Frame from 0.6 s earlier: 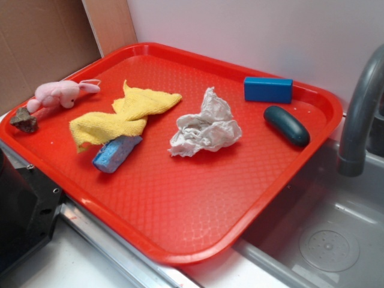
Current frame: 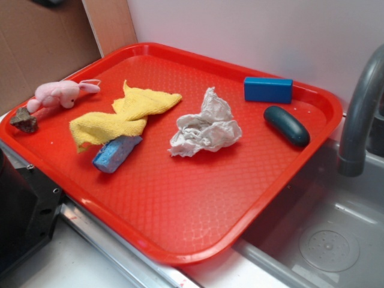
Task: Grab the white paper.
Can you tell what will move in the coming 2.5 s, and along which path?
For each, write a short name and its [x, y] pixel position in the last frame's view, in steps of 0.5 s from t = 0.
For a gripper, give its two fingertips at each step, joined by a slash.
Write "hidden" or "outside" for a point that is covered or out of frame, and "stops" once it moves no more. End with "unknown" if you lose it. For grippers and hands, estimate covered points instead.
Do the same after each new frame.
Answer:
crumpled white paper: [205, 127] [205, 127] [205, 129] [164, 163] [127, 122] [104, 72]
black robot gripper: outside [129, 68]/[179, 117] [167, 124]/[200, 168] [117, 172]/[156, 201] [83, 129]/[122, 154] [65, 74]/[102, 98]

